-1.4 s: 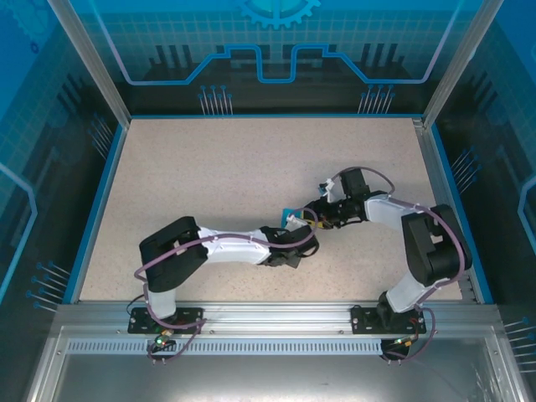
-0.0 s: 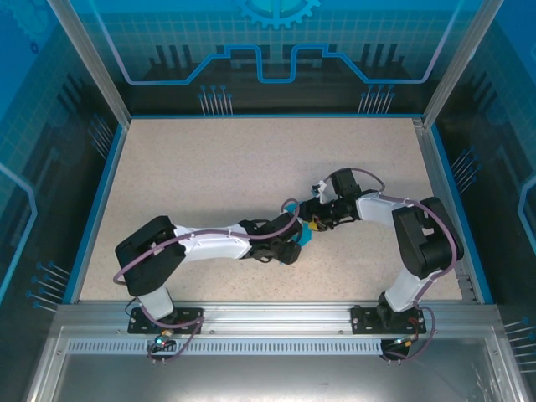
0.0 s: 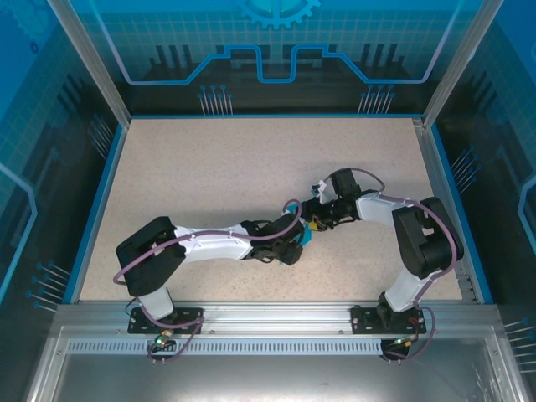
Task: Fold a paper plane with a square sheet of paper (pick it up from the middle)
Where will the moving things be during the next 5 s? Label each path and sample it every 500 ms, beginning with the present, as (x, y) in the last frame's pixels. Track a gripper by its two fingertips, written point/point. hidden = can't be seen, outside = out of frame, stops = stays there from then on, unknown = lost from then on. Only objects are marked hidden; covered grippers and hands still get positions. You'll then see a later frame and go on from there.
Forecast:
robot's right gripper: (293, 219)/(301, 224) (294, 220)/(299, 223) (295, 218)/(298, 221) (295, 219)/(298, 221) (302, 212)/(309, 217) (308, 220)/(312, 222) (295, 229)/(296, 230) (291, 225)/(293, 226) stops

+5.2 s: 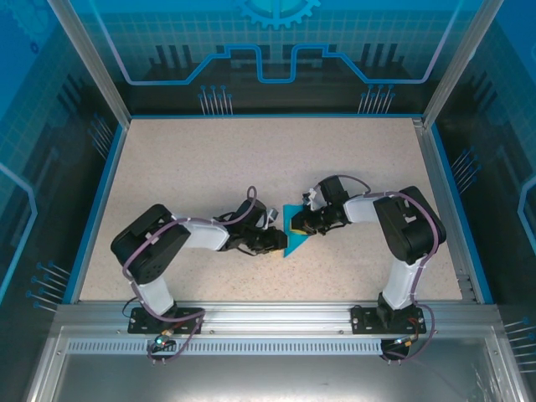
robot's left gripper: (282, 247)/(287, 246) (272, 247)/(280, 245) (282, 245)/(290, 243) (284, 248)/(285, 248) (287, 253)/(287, 253) (287, 258)/(290, 258) (273, 246)/(276, 244) (282, 241)/(284, 239) (282, 247)/(284, 246) (283, 256)/(285, 255) (279, 272)/(281, 272)

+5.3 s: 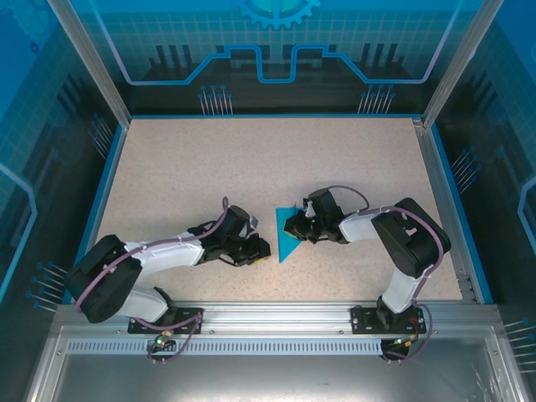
robot's left gripper: (267, 257)/(271, 256) (281, 244)/(284, 241) (282, 249)/(283, 249) (282, 250)/(283, 250) (282, 250)/(282, 250) (281, 251)/(281, 251) (280, 251)/(280, 251) (276, 249)/(276, 249) stops
robot's right gripper: (285, 230)/(286, 232) (284, 229)/(286, 231) (284, 230)/(287, 231) (288, 223)/(288, 223) (288, 232)/(288, 232) (295, 215)/(296, 216) (305, 197)/(306, 197) (287, 221)/(288, 221) (303, 212)/(303, 212) (292, 207)/(292, 207) (290, 228)/(291, 228)

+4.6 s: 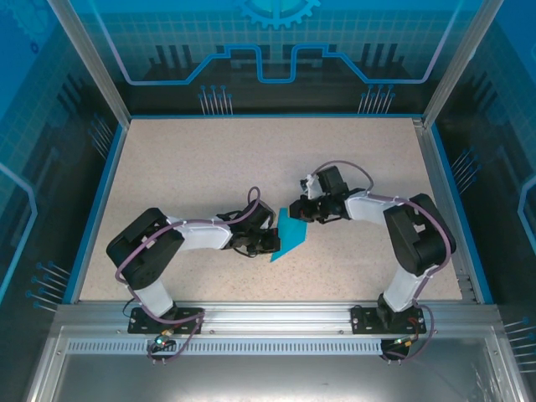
robot's left gripper: (276, 249)/(276, 249) (269, 250)/(270, 250) (274, 238)/(279, 235) (283, 242)/(287, 239) (283, 244)/(286, 242) (283, 246)/(286, 245) (277, 254)/(279, 253) (263, 267)/(267, 266) (283, 245)/(285, 244) stops
robot's right gripper: (288, 215)/(289, 215) (290, 228)/(290, 228) (290, 228)/(290, 228) (289, 227)/(291, 228) (286, 227)/(288, 228) (289, 230)/(290, 230) (289, 230)/(290, 230) (289, 230)/(290, 230) (288, 230)/(290, 230) (283, 225)/(284, 226) (287, 233)/(288, 234)

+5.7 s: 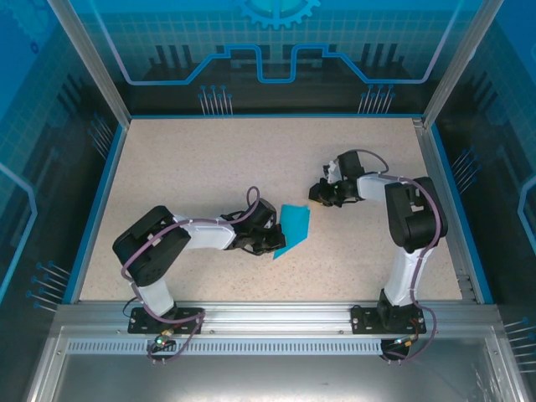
blue folded paper sheet: (291, 227) (291, 228) (291, 228) (290, 228) (290, 229) (290, 228) (289, 228) (292, 219) (321, 209) (288, 228) (282, 231)
robot's left gripper: (283, 246)/(283, 246) (275, 232)/(284, 229) (268, 232)/(279, 230) (272, 234)/(281, 232) (275, 236)/(282, 235) (276, 236)/(280, 235) (277, 236)/(281, 235) (270, 232)/(277, 230) (240, 225)/(249, 221) (220, 226)/(230, 221) (224, 232)/(236, 227)
robot's right gripper: (308, 198)/(311, 199) (308, 213)/(317, 218) (300, 232)/(311, 237) (299, 233)/(308, 238) (298, 231)/(307, 238) (291, 226)/(300, 232) (286, 227)/(293, 230) (291, 218)/(293, 218) (316, 201)/(318, 200) (284, 230)/(291, 225) (269, 217)/(282, 214)

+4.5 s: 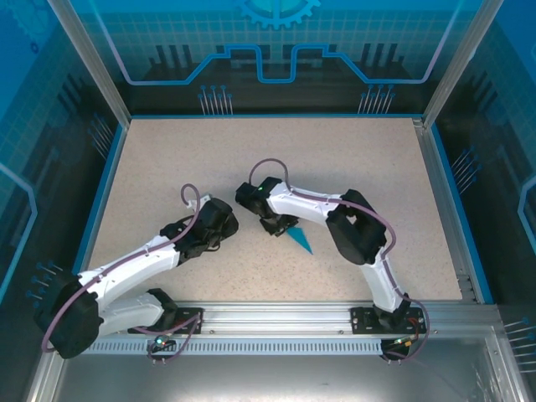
robot's left gripper: (220, 226)/(231, 221) (224, 232)/(236, 227) (244, 232)/(256, 228) (253, 233)/(265, 226) (262, 230)/(272, 223) (268, 220)/(269, 219) (268, 220)/(269, 219) (268, 221)/(269, 220) (268, 222)/(269, 221) (267, 222)/(269, 222) (261, 219)/(267, 215)
robot's right gripper: (285, 229)/(292, 224) (269, 217)/(282, 215) (274, 222)/(277, 223) (281, 221)/(284, 223) (281, 220)/(285, 222) (294, 209)/(301, 212) (289, 258)/(297, 248) (281, 253)/(286, 241) (283, 246)/(286, 240) (285, 242)/(287, 239) (284, 240)/(284, 240)

